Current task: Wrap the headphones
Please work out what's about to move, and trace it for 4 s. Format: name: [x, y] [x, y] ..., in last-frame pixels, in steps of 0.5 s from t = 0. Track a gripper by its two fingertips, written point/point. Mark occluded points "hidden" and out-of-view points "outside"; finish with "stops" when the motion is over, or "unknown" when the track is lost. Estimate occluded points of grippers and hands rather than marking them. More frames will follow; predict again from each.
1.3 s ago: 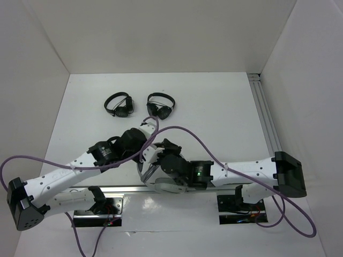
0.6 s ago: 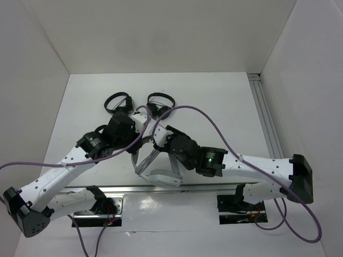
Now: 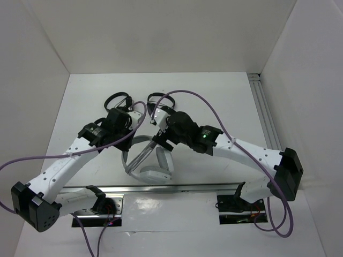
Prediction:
white-grey headphones: [148, 160] [149, 152] [168, 132] [196, 113] [208, 115] [210, 110] stops
robot's left gripper: [130, 145]/[130, 145] [129, 143]/[129, 143] [144, 124]/[144, 124] [180, 103]/[180, 103] [190, 116]/[190, 116] [189, 112]/[189, 112] [186, 111]/[200, 107] [188, 119]/[205, 118] [119, 144]/[136, 146]
robot's right gripper: [163, 140]/[172, 123] [163, 139]/[174, 123] [174, 106]/[194, 97] [188, 106]/[210, 101] [188, 116]/[208, 111] [190, 125]/[208, 119] [188, 127]/[207, 121] [193, 126]/[212, 120] [217, 133]/[237, 128]

